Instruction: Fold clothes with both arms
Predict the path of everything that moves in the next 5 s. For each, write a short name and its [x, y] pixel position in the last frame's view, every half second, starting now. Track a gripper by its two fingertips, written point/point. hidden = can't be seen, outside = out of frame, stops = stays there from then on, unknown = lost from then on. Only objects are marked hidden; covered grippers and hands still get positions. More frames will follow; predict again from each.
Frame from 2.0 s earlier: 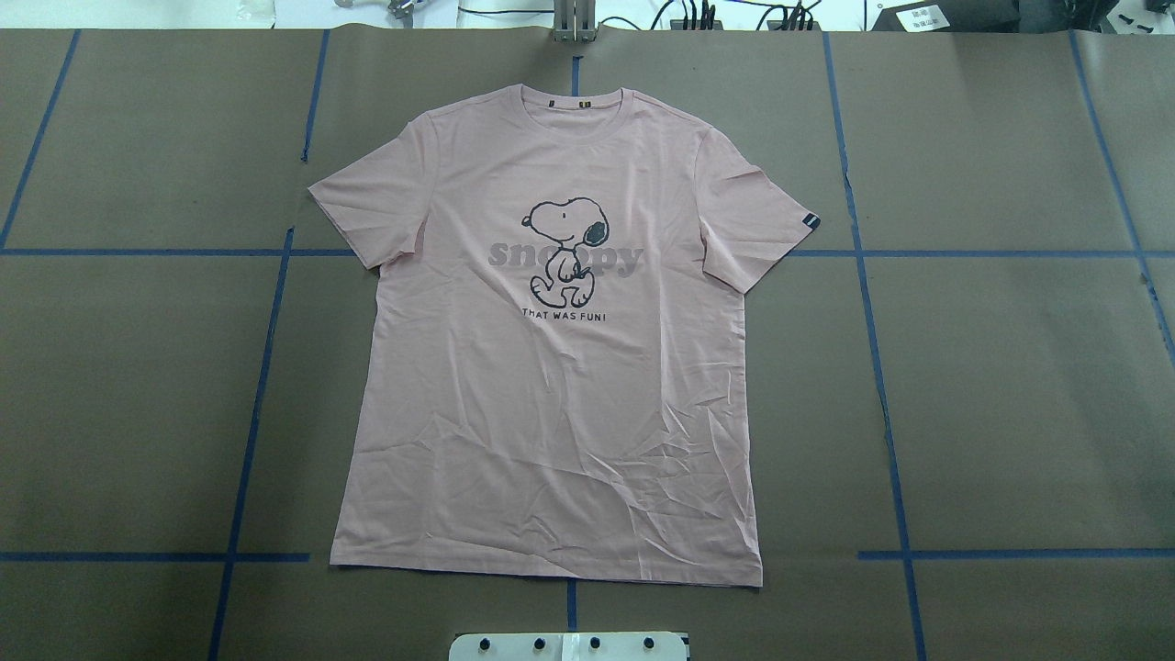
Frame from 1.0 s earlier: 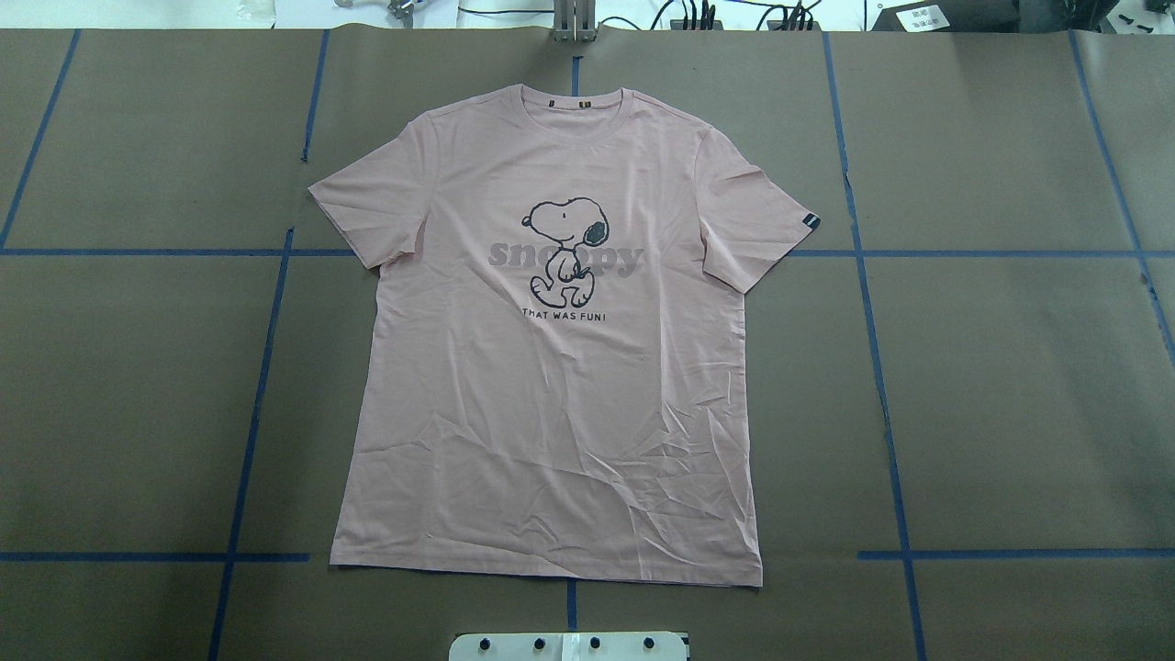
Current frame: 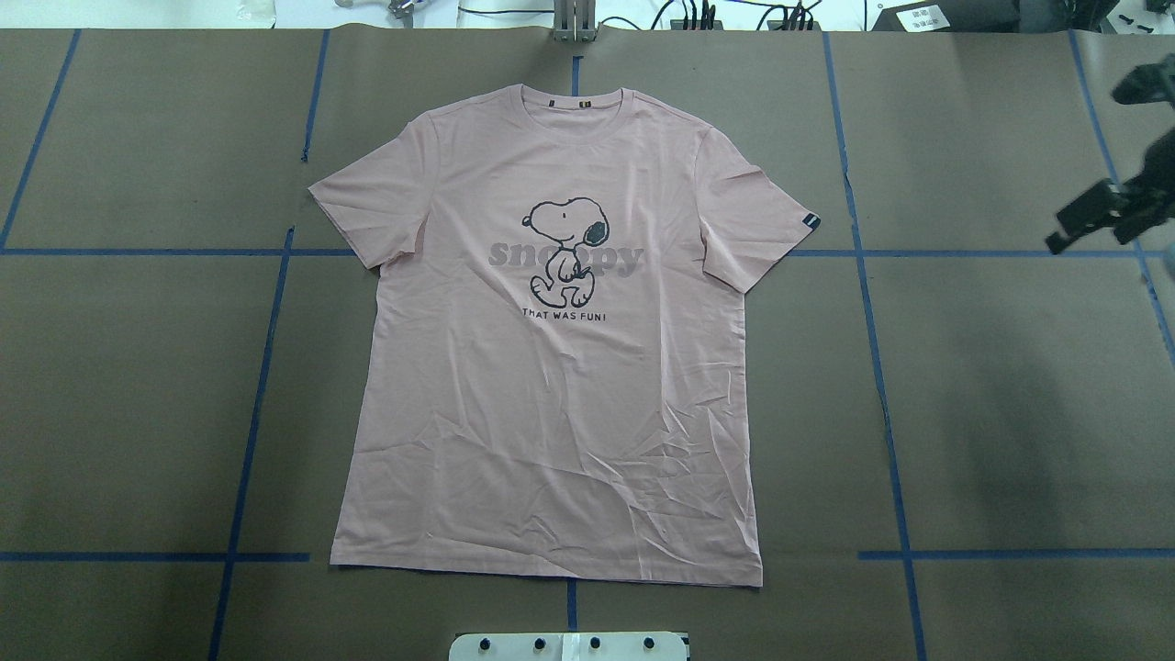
robot's left gripper: outside outside outside outside outside outside outside outside outside outside [20, 171]/[81, 181]
robot's right gripper: [1050, 249]/[1112, 239] [868, 201]/[930, 198] [787, 207]/[842, 213] [786, 213]/[825, 219] [792, 213]/[826, 219] [804, 216]/[818, 218] [793, 206]/[794, 206] [735, 192]/[737, 193] [678, 189]/[679, 190] [650, 176]/[688, 189] [675, 168]/[736, 190]

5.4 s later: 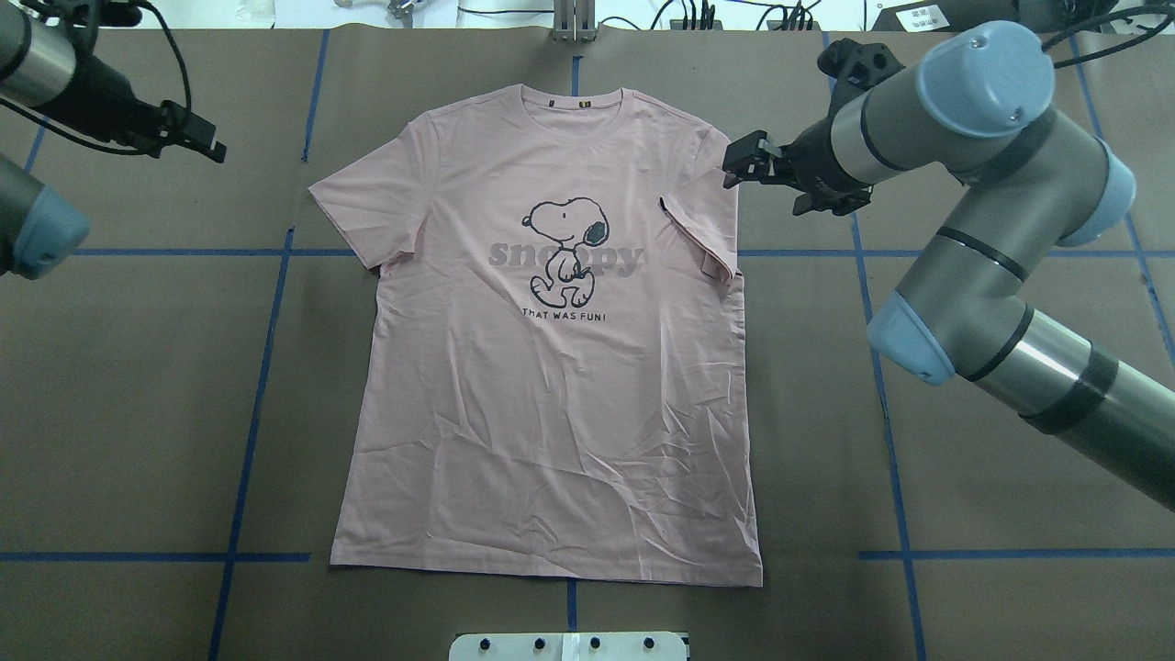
robot's left gripper: [166, 154]/[224, 159] [256, 167]/[309, 166] [285, 182]/[328, 181] [302, 188]/[332, 188] [309, 193]/[330, 193] [345, 177]/[345, 177] [415, 169]/[415, 168] [454, 159]/[454, 159] [458, 162]/[471, 158] [445, 192]/[485, 179] [439, 215]/[479, 200]
robot's right gripper: [728, 182]/[791, 206] [766, 187]/[830, 213] [777, 181]/[839, 209] [774, 180]/[836, 208] [773, 180]/[835, 208] [772, 181]/[835, 209] [772, 183]/[834, 211] [770, 184]/[832, 212] [771, 189]/[833, 215] [712, 223]/[768, 262] [650, 378]/[708, 417]

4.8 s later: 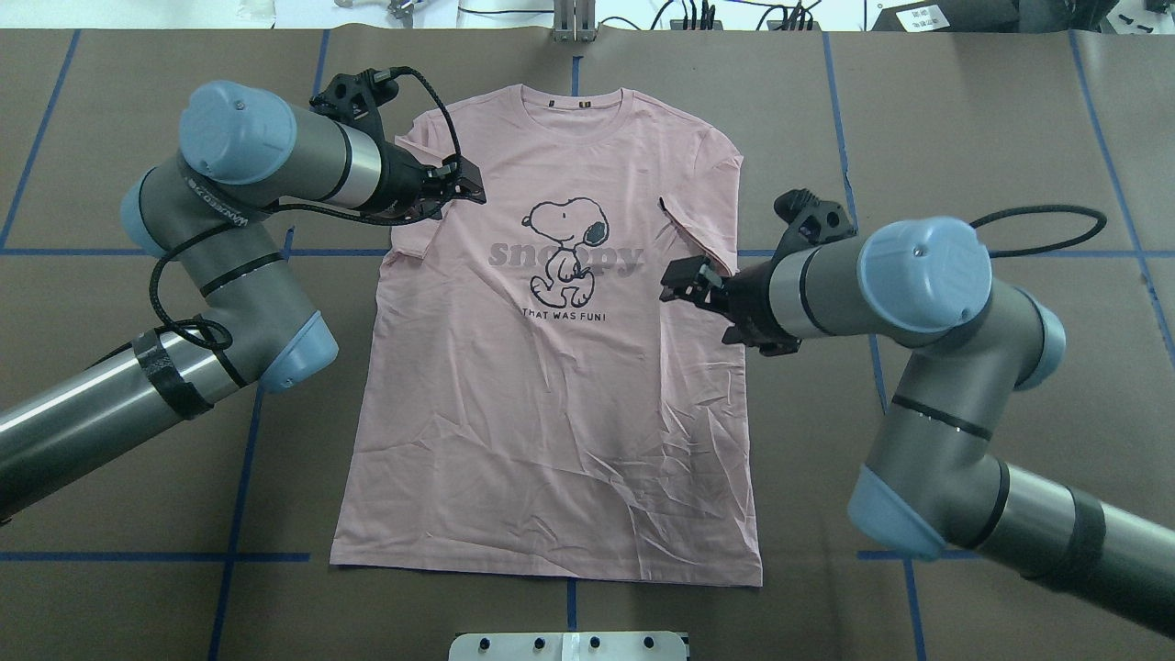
robot's left gripper: [443, 212]/[483, 196] [429, 221]/[469, 206] [428, 222]/[468, 206] [428, 222]/[469, 207] [428, 222]/[469, 207] [427, 223]/[468, 206] [396, 302]/[443, 280] [329, 450]/[384, 423] [322, 540]/[375, 512] [320, 552]/[369, 527] [325, 554]/[364, 534]
robot's right gripper: [665, 302]/[722, 341] [655, 483]/[716, 517] [704, 531]/[762, 567] [730, 549]/[779, 582] [739, 562]/[764, 579] [745, 574]/[747, 574] stops

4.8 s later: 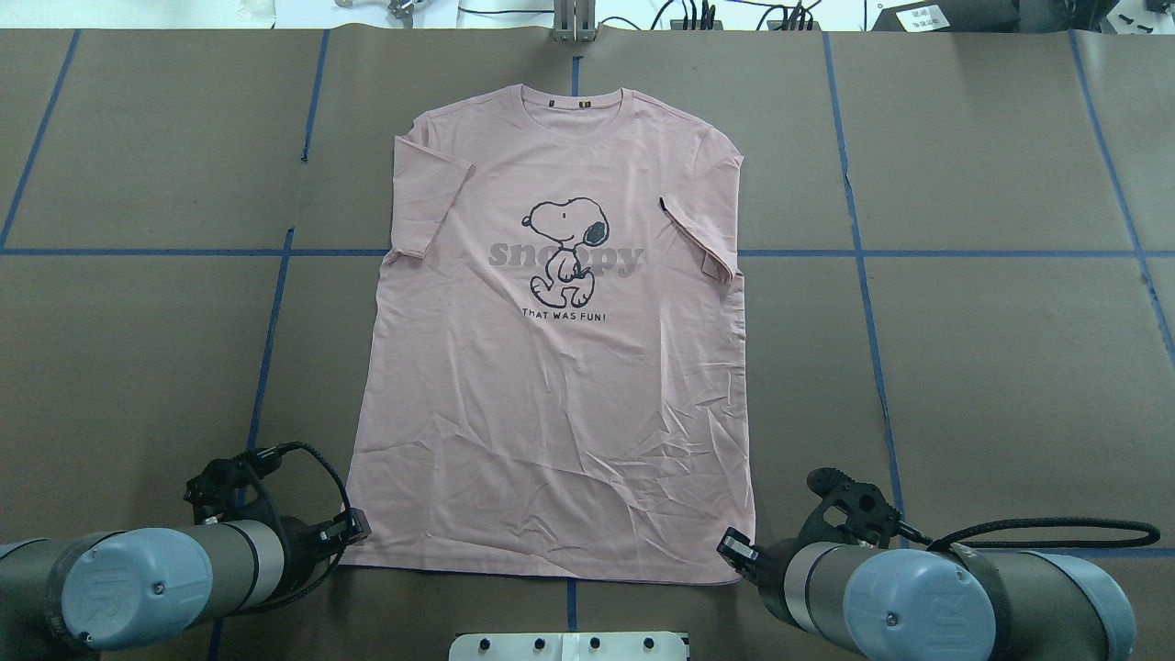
pink Snoopy T-shirt: [558, 342] [558, 342] [558, 342] [571, 360] [578, 375] [575, 317] [569, 279] [566, 257] [567, 251] stops
robot's left gripper: [323, 552]/[366, 530] [331, 557]/[363, 540] [351, 551]/[353, 550] [368, 591]/[370, 591] [370, 615]/[371, 614] [388, 439]/[390, 438] [361, 295]/[362, 294] [365, 222]/[366, 221] [380, 179]/[381, 179] [374, 178]/[375, 177] [370, 181]/[373, 180]
robot's right gripper: [743, 565]/[744, 566] [743, 565]/[744, 566] [746, 564]/[747, 565] [787, 568]/[789, 569] [822, 550]/[823, 551] [762, 381]/[763, 382] [752, 220]/[753, 221] [728, 173]/[729, 173] [732, 170]/[733, 170] [730, 164]/[731, 164] [716, 154]/[732, 161]

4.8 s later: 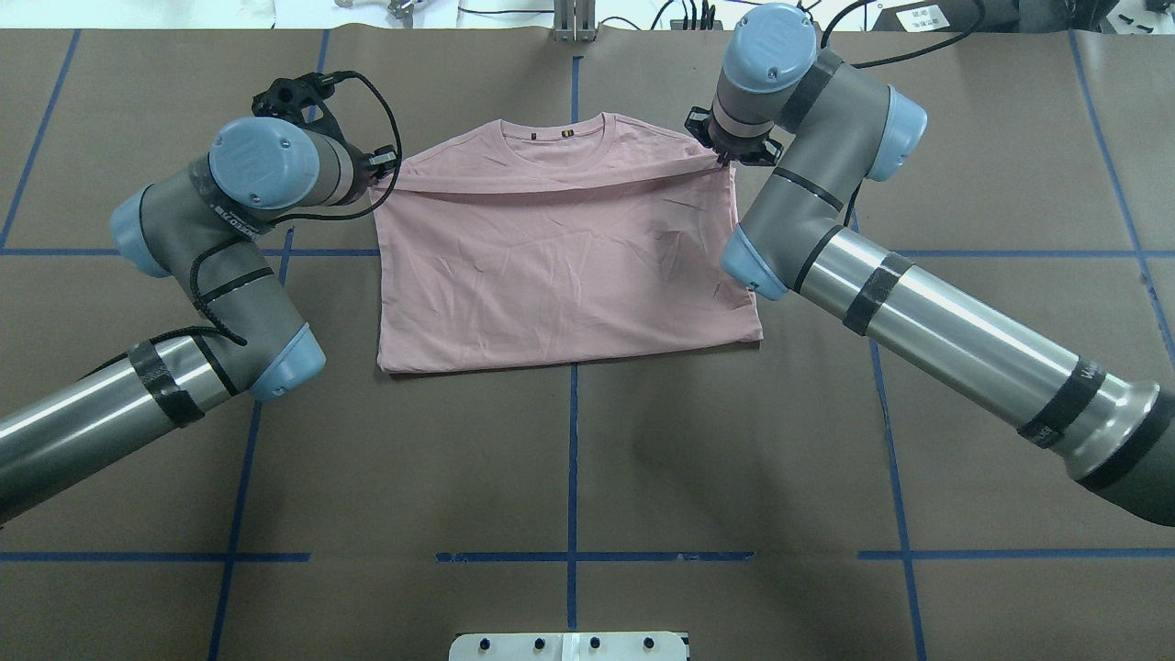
pink Snoopy T-shirt: [566, 248] [566, 248] [566, 248] [566, 248] [566, 248] [566, 248] [566, 248] [593, 284] [639, 361] [678, 447] [688, 477]
robot's left gripper: [371, 181]/[373, 180] [369, 179]/[385, 172] [365, 172]/[386, 161] [365, 180]/[385, 169] [367, 181]/[387, 170] [367, 181]/[388, 169] [365, 182]/[387, 170] [370, 179]/[391, 166] [397, 191]/[419, 178] [417, 218]/[441, 204] [386, 304]/[439, 270]
robot's right gripper: [722, 158]/[726, 160] [712, 149]/[734, 159] [711, 184]/[770, 214] [719, 271]/[770, 304] [728, 309]/[771, 336] [736, 323]/[772, 345] [750, 335]/[753, 336] [762, 362]/[763, 362] [801, 528]/[803, 528] outside [778, 659]/outside

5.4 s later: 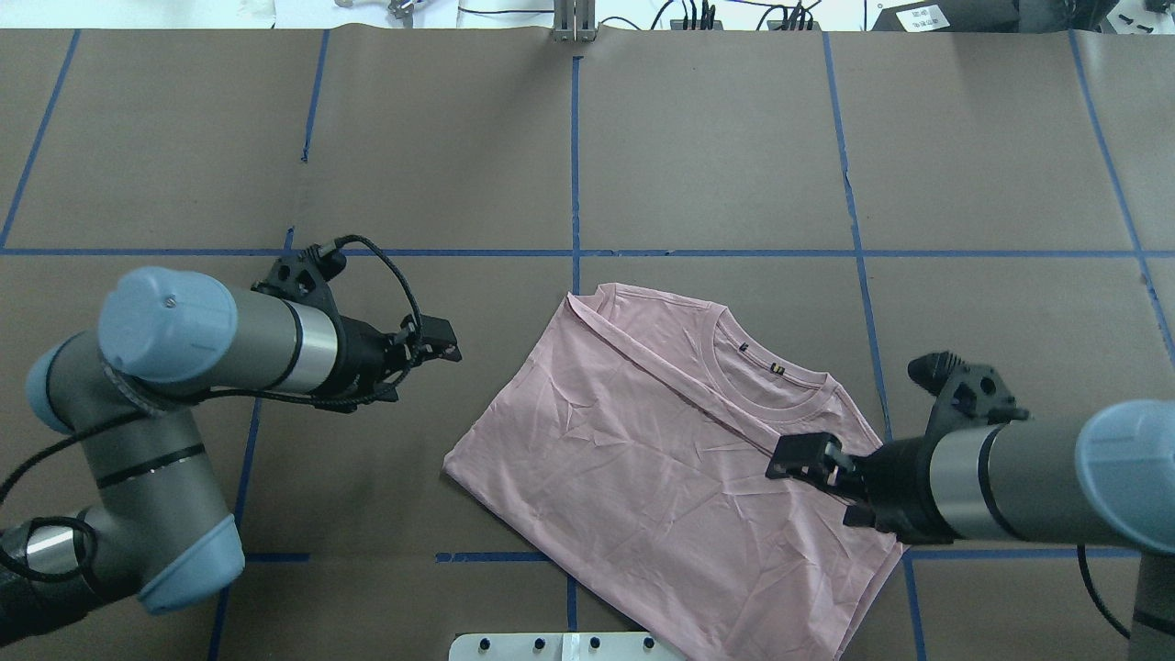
pink Snoopy T-shirt: [688, 477] [688, 477] [688, 477] [688, 477] [688, 477] [690, 477] [674, 460] [649, 431] [595, 363] [554, 312] [554, 312]
robot's left gripper: [401, 391]/[459, 354] [429, 454]/[486, 424] [435, 460]/[482, 436] [436, 465]/[478, 443] [441, 476]/[477, 458] [461, 466]/[462, 466] [450, 392]/[451, 392] [448, 214]/[449, 214] [448, 140]/[449, 140] [416, 146]/[444, 134] [405, 159]/[432, 147]
robot's right gripper: [772, 471]/[843, 514] [775, 362]/[842, 400] [773, 336]/[839, 373] [772, 335]/[838, 372] [772, 335]/[838, 372] [773, 335]/[839, 372] [773, 334]/[839, 372] [775, 334]/[841, 372] [759, 337]/[824, 374] [693, 394]/[757, 431] [621, 456]/[678, 499]

